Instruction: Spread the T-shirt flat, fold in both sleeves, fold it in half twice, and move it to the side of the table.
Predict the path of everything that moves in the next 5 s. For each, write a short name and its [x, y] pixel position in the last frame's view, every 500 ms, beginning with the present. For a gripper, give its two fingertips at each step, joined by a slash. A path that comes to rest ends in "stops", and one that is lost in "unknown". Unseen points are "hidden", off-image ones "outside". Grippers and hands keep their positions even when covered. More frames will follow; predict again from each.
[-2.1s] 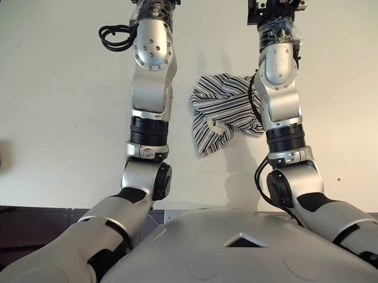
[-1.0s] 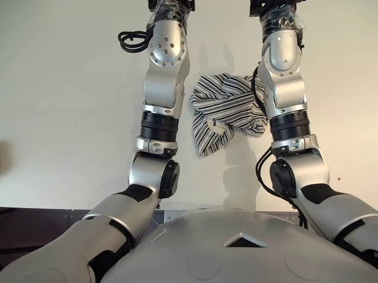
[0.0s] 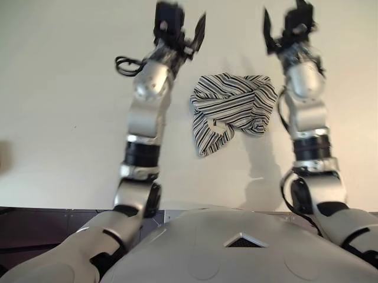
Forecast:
black and white striped T-shirt: [230, 110] [224, 113] [214, 118] [209, 119] [210, 115] [213, 111] [213, 110] [212, 111] [211, 112] [210, 112] [215, 109]
left gripper: [177, 4]/[206, 12] [191, 80]/[208, 97] [183, 83]/[201, 102] [175, 86]/[194, 106] [177, 98]/[193, 119] [179, 113]/[189, 135] [177, 121]/[185, 143] [175, 121]/[184, 144] [175, 117]/[185, 141] [178, 115]/[189, 139] [187, 132]/[199, 154]
right gripper: [296, 0]/[264, 6] [250, 82]/[239, 105] [235, 100]/[226, 122] [242, 98]/[230, 118] [243, 97]/[230, 117] [262, 76]/[245, 94] [243, 95]/[230, 117] [239, 94]/[226, 118] [252, 72]/[236, 95] [248, 105]/[235, 125] [260, 92]/[245, 110]

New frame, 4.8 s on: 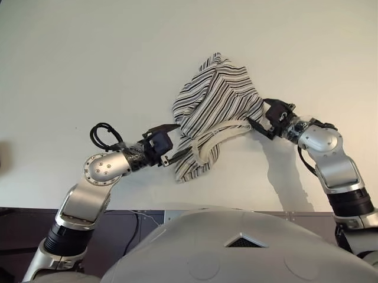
black and white striped T-shirt: [214, 111] [217, 107] [229, 87] [231, 91] [225, 96] [222, 97] [220, 97] [223, 112] [227, 113] stops
left gripper: [180, 125]/[192, 147] [198, 143]/[209, 165] [149, 103]/[158, 127] [181, 111]/[195, 131] [166, 105]/[185, 122] [156, 107]/[175, 123] [149, 106]/[165, 123] [118, 73]/[139, 90] [148, 101]/[165, 120] [149, 112]/[161, 131] [151, 124]/[157, 142]
right gripper: [262, 100]/[247, 118] [258, 81]/[242, 98] [279, 74]/[264, 93] [241, 101]/[234, 122] [229, 108]/[221, 131] [229, 107]/[220, 130] [228, 104]/[220, 129] [262, 131]/[259, 155] [279, 90]/[264, 111] [292, 94]/[277, 115] [305, 97]/[291, 119]

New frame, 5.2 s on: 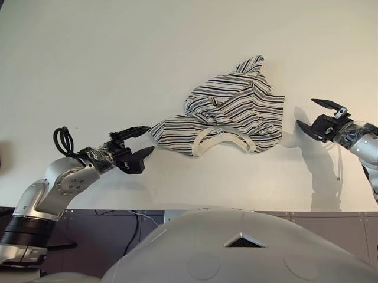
black and white striped T-shirt: [229, 114] [230, 114] [229, 113] [228, 112] [221, 109] [213, 107] [211, 104] [211, 106] [211, 106] [211, 106] [201, 95]
left gripper: [151, 128]/[155, 147] [164, 121]/[165, 144] [159, 111]/[161, 134] [155, 109]/[157, 122] [157, 109]/[158, 118] [160, 109]/[161, 115] [152, 93]/[154, 98] [155, 94]/[157, 99] [153, 98]/[155, 103] [156, 101]/[158, 107] outside
right gripper: [311, 99]/[296, 120] [305, 95]/[291, 116] [305, 94]/[290, 115] [300, 98]/[286, 119] [276, 115]/[266, 136] [247, 136]/[242, 157] [249, 117]/[245, 141] [252, 124]/[248, 145] [248, 130]/[243, 150] [248, 125]/[246, 148] outside

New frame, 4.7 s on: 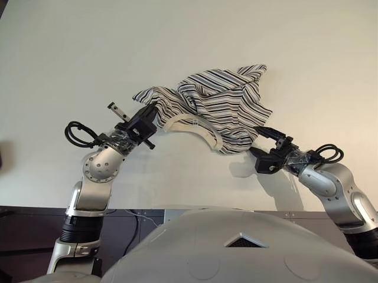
black and white striped T-shirt: [211, 106] [192, 85] [173, 64] [167, 50] [205, 20] [192, 44] [198, 70] [209, 78] [211, 80] stops
left gripper: [157, 102]/[158, 108] outside outside outside outside [147, 107]/[149, 109] [160, 66]/[162, 70] [148, 62]/[150, 67] [147, 69]/[149, 74] [158, 67]/[160, 72] [162, 66]/[163, 71]
right gripper: [253, 127]/[249, 148] outside outside [263, 55]/[247, 68] [294, 55]/[276, 61] [272, 74]/[257, 86] [236, 84]/[228, 98] [267, 63]/[255, 82] [274, 67]/[265, 88] [256, 89]/[255, 108] [252, 97]/[254, 104]

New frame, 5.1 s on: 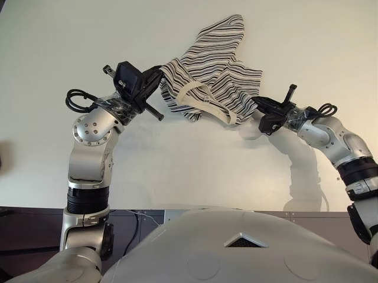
black and white striped T-shirt: [213, 78] [216, 27] [218, 13] [220, 6] [212, 10] [214, 89] [215, 110] [215, 110] [214, 116] [216, 132] [193, 129]
left gripper: [162, 66]/[164, 71] [124, 0]/[130, 0] outside outside outside [164, 163]/[165, 173] [158, 136]/[164, 147] [150, 100]/[163, 111] [145, 132]/[159, 141] [135, 136]/[146, 145] [103, 121]/[116, 130]
right gripper: [252, 97]/[254, 103] [317, 2]/[312, 6] outside outside outside [276, 144]/[276, 157] [288, 122]/[281, 135] [303, 91]/[288, 106] [289, 116]/[275, 132] [285, 121]/[274, 138] [283, 92]/[268, 108]

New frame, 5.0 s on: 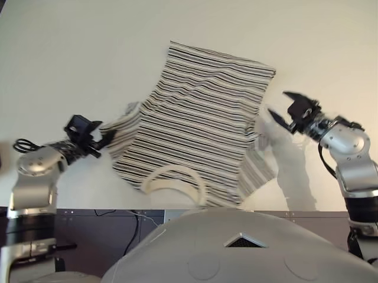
black and white striped T-shirt: [193, 129] [168, 127] [160, 141] [155, 150] [157, 150] [160, 148] [161, 153] [166, 151] [171, 145] [174, 141] [184, 130]
left gripper: [103, 121]/[116, 130] [116, 56]/[129, 73] [148, 65]/[159, 83] [174, 95]/[181, 113] [182, 114]/[187, 130] [165, 80]/[172, 97] [156, 88]/[162, 106] [157, 96]/[162, 114] [158, 90]/[163, 108] [156, 80]/[162, 98] [146, 53]/[157, 70]
right gripper: [283, 92]/[268, 108] [260, 64]/[250, 83] [254, 81]/[245, 101] [247, 102]/[238, 121] [279, 22]/[261, 29] [239, 76]/[227, 91] [229, 99]/[220, 116] [237, 93]/[229, 111] [244, 82]/[236, 100] [250, 71]/[240, 89] [260, 67]/[246, 85]

